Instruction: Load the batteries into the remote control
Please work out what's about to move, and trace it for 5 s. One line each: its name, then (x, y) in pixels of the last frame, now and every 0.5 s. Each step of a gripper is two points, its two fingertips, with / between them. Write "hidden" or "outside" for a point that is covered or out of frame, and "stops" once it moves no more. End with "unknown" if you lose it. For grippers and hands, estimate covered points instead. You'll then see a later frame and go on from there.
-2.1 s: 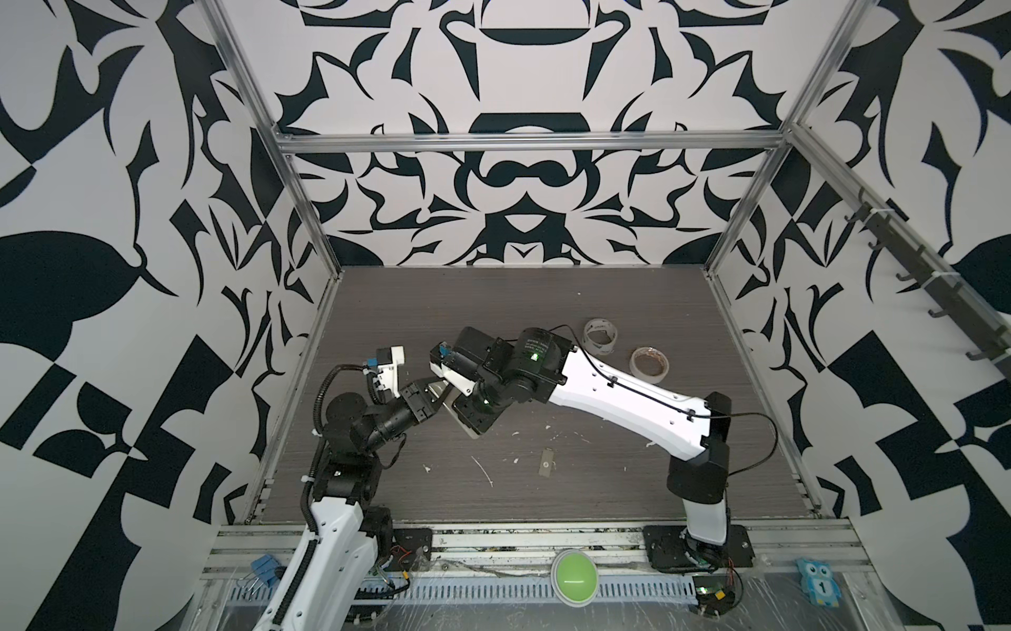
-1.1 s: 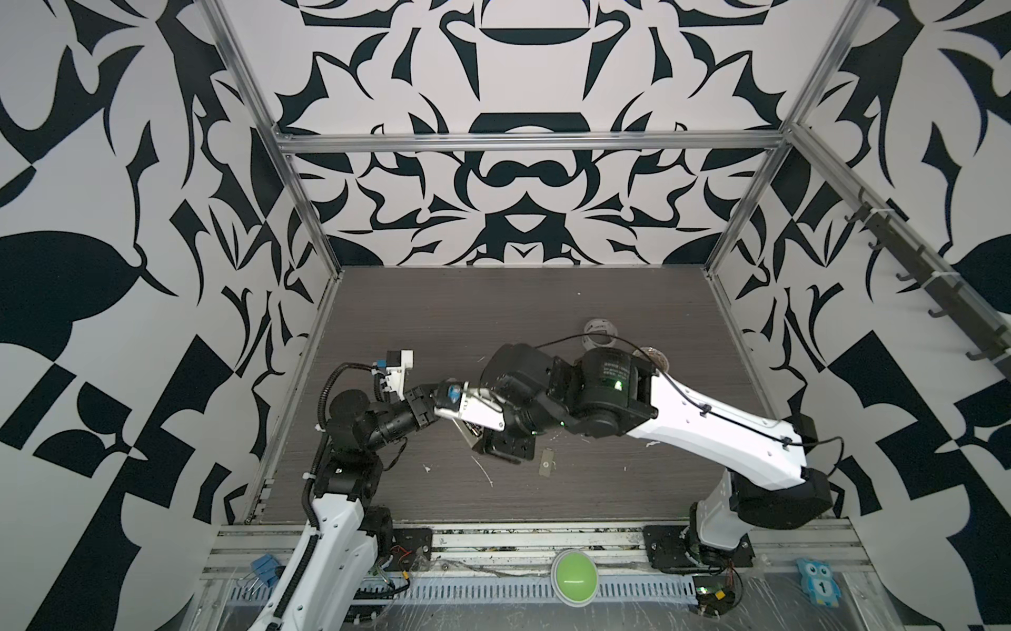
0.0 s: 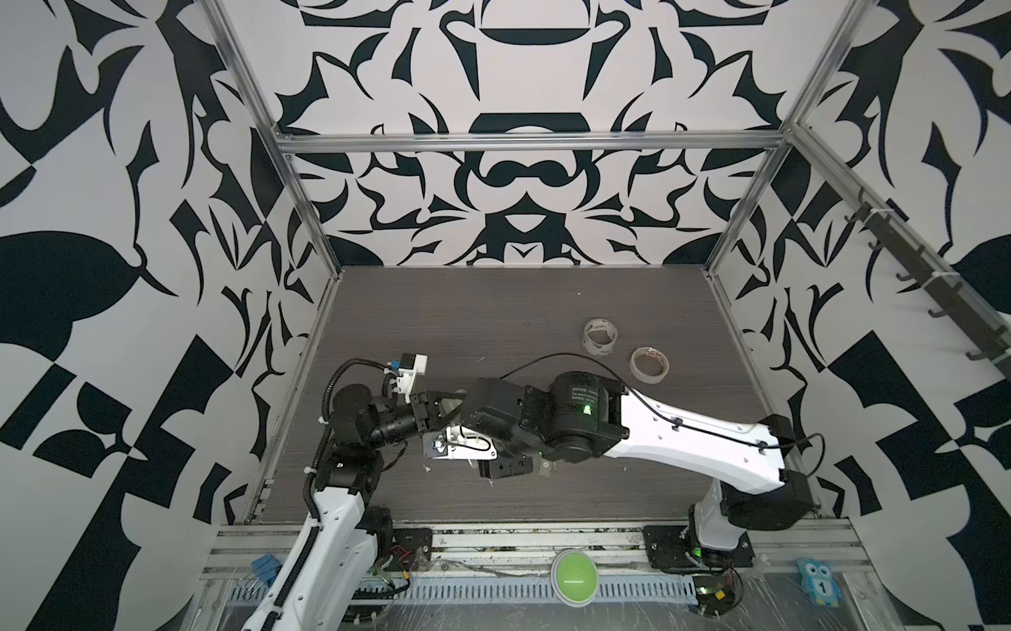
robot's right gripper: (480, 460)/(477, 426) (471, 471)/(468, 445) (478, 471)/(475, 449) (478, 465)/(476, 447) (479, 462)/(477, 447) (478, 458)/(476, 444) (478, 456)/(476, 445) (478, 452)/(477, 443) stops

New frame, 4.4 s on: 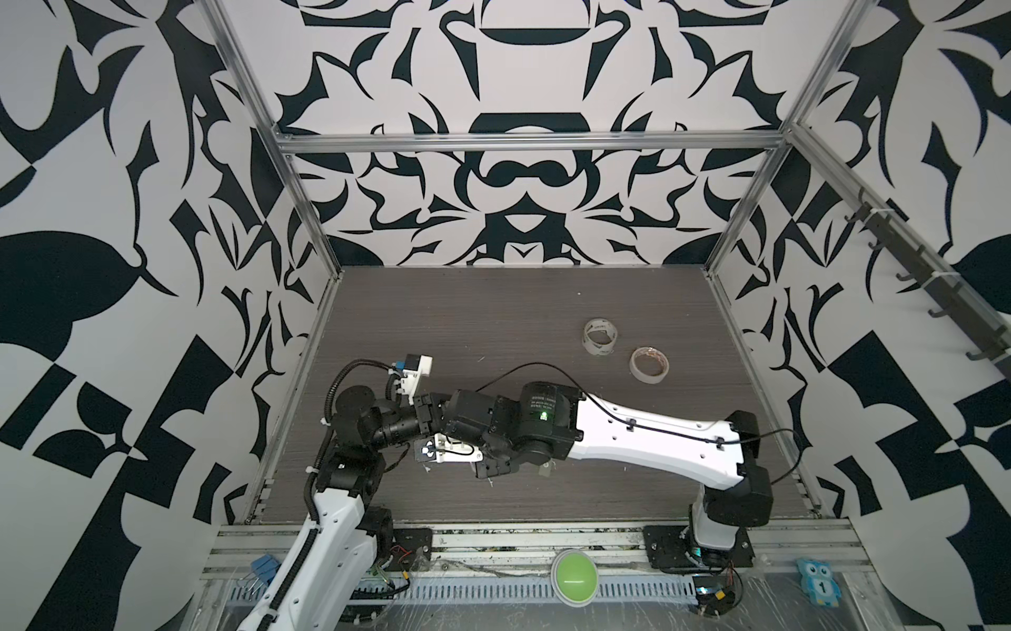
robot's left gripper: (474, 405)/(475, 403) (474, 405)/(475, 403) (474, 408)/(476, 406) (473, 404)/(475, 401) (472, 398)/(474, 395) (466, 397)/(469, 394) (457, 397)/(461, 395) stops
robot's right gripper: (476, 443)/(475, 438) (476, 441)/(475, 437) (470, 442)/(469, 423) (477, 435)/(479, 408) (514, 421)/(523, 401) (528, 418)/(548, 402) (544, 456)/(564, 451) (533, 467)/(550, 464) stops

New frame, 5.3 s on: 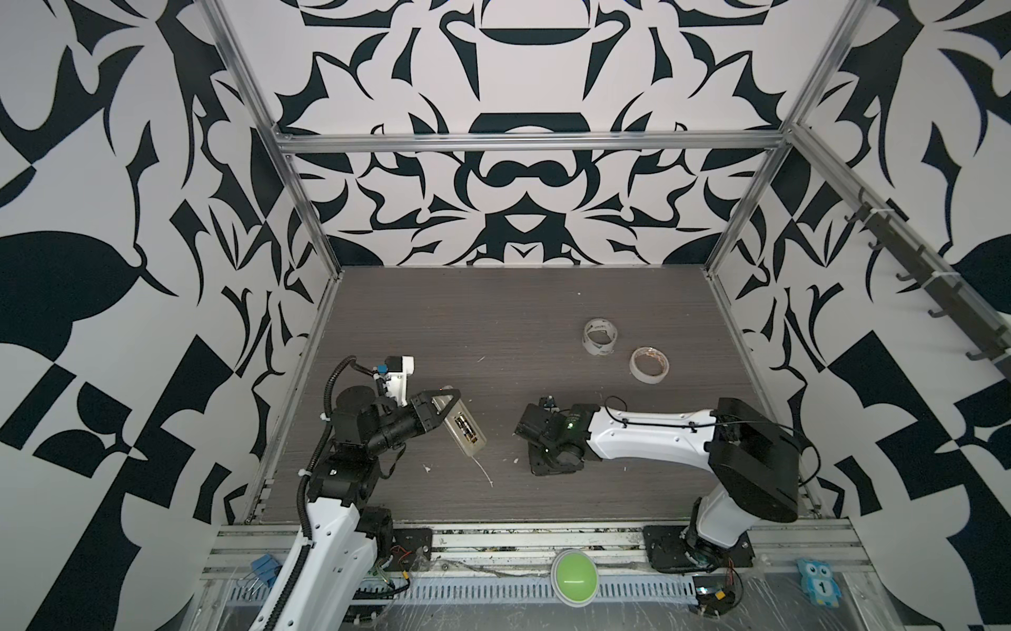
robot's right gripper: (538, 464)/(554, 463) (538, 465)/(554, 464) (539, 465)/(554, 464) (530, 455)/(545, 452) (533, 460)/(547, 457) (534, 462)/(548, 460) (535, 464)/(550, 462) (537, 465)/(550, 463) (542, 464)/(545, 464) (537, 462)/(538, 462) (519, 450)/(520, 450)

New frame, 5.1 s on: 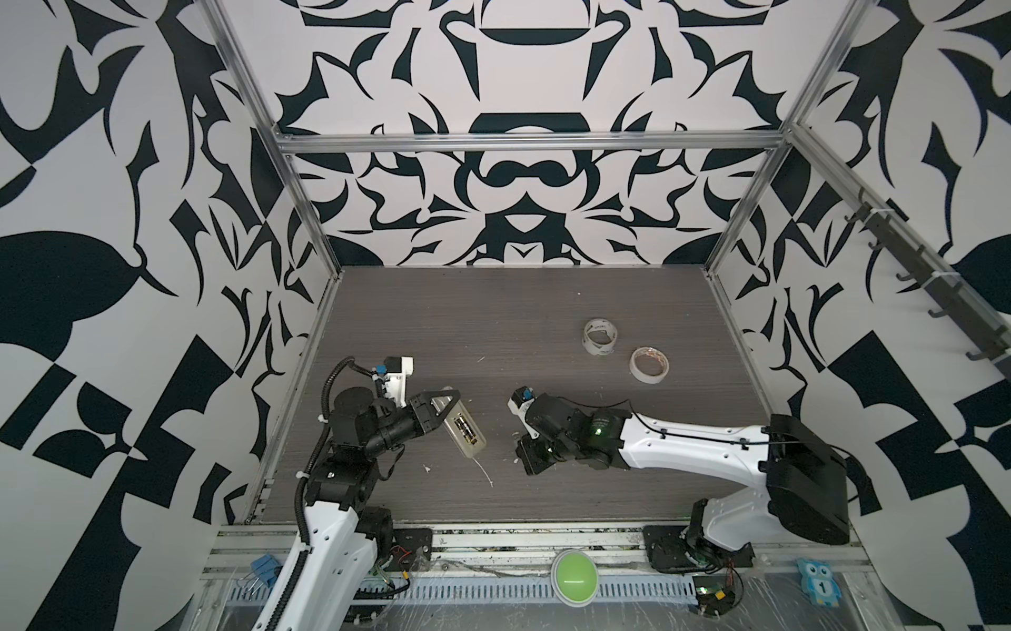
robot's right gripper: (518, 452)/(519, 452) (514, 463)/(515, 462) (511, 469)/(512, 468) (508, 464)/(519, 457) (510, 476)/(525, 465) (496, 483)/(511, 472) (497, 488)/(513, 477) (508, 484)/(524, 472) (512, 471)/(528, 460) (495, 456)/(513, 444) (488, 450)/(507, 438)

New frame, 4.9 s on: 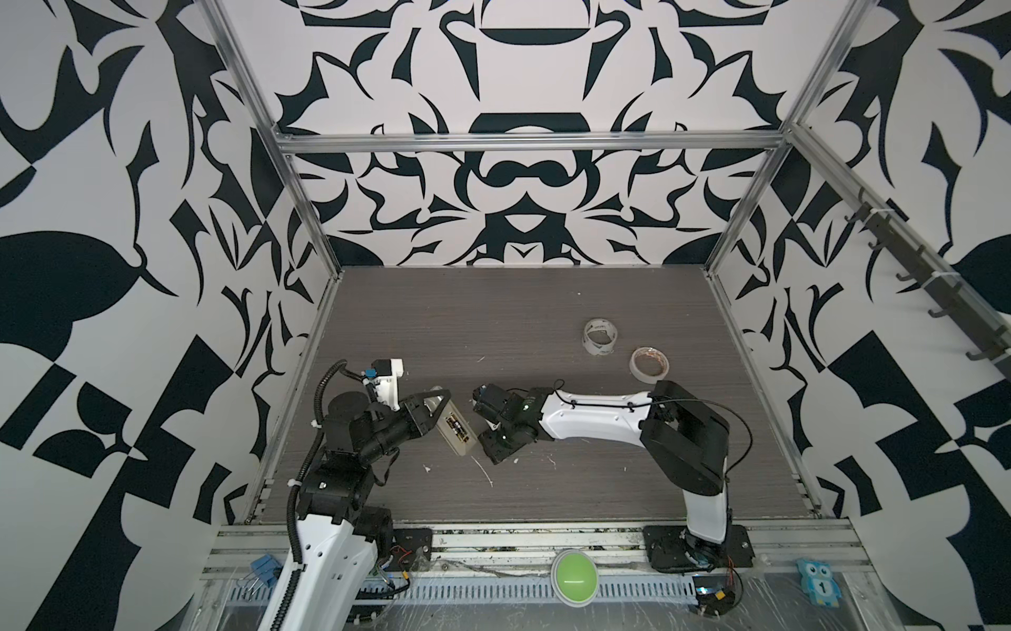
robot's right gripper: (488, 451)/(507, 438) (498, 441)/(518, 431) (506, 441)/(526, 430) (510, 435)/(530, 424) (492, 434)/(511, 423) (474, 428)/(493, 417) (473, 416)/(491, 404) (480, 410)/(498, 397) (503, 399)/(517, 382) (507, 409)/(518, 391) (505, 411)/(514, 394)

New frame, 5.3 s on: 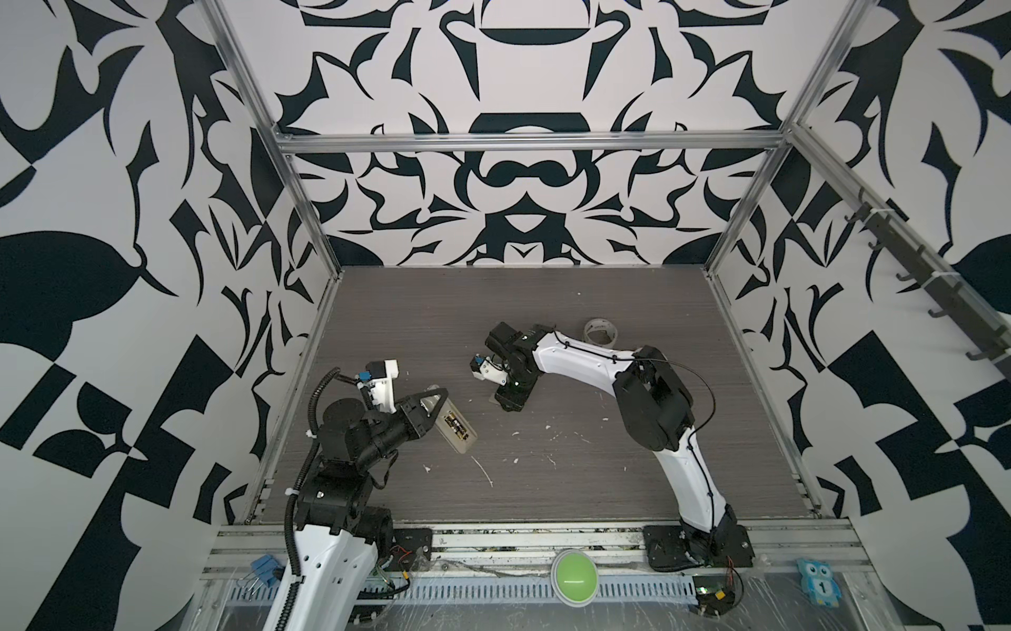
beige battery cover: hidden hidden hidden hidden (504, 399) (506, 394) (508, 390) (498, 395) (478, 405) (461, 410) (458, 410)
robot's right gripper: (505, 410)/(513, 395) (506, 409)/(513, 397) (507, 409)/(512, 398) (507, 408)/(511, 401) (509, 412)/(514, 404) (512, 405)/(517, 398) (516, 403)/(523, 395) (506, 407)/(513, 398) (489, 417)/(495, 408) (470, 424)/(476, 415) (469, 426)/(476, 417)

